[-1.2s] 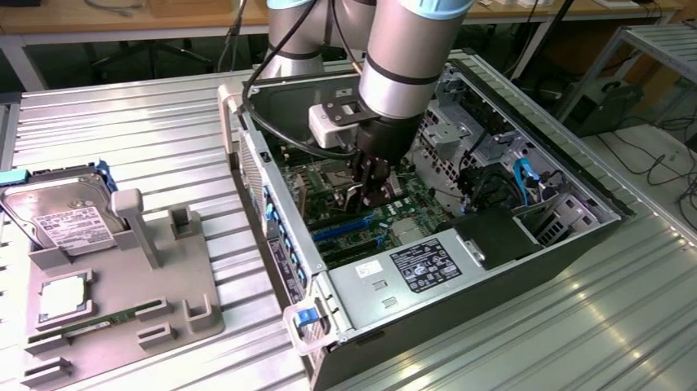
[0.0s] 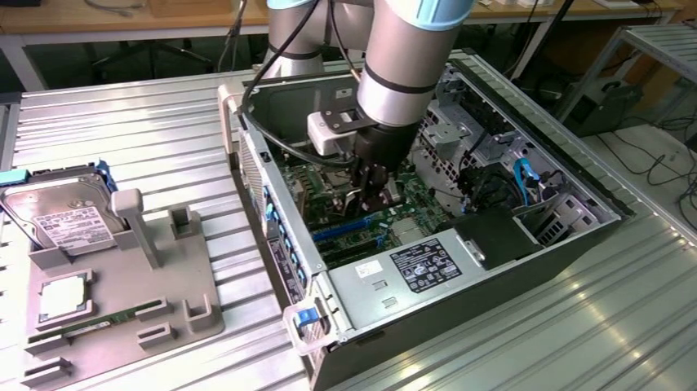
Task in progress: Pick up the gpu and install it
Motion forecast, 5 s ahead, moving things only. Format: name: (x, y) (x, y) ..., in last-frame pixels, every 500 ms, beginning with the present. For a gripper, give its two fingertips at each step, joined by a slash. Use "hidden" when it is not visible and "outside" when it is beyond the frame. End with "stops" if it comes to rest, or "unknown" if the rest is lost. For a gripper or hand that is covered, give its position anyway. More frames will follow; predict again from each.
gripper: (357, 203)/(363, 213) (356, 205)/(362, 214) (355, 207)/(360, 217) (353, 210)/(358, 219) (351, 212)/(356, 221) stops

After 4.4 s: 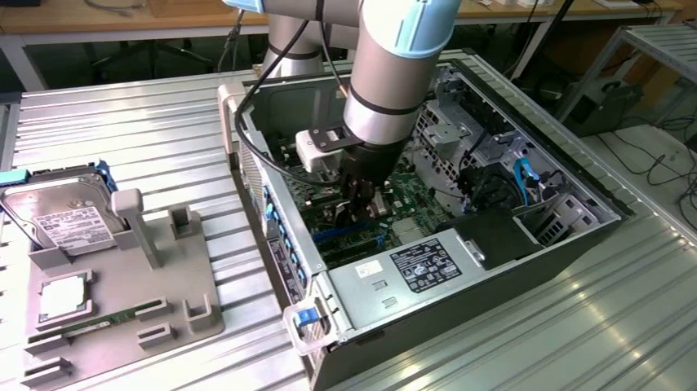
gripper: (347, 214)/(352, 223) (346, 214)/(351, 223) (346, 214)/(351, 223) (344, 214)/(349, 224) (344, 214)/(349, 224) (345, 214)/(350, 223) (344, 216)/(349, 225) (344, 212)/(350, 226) (347, 200)/(354, 213) (348, 194)/(355, 208) (349, 188)/(357, 201)

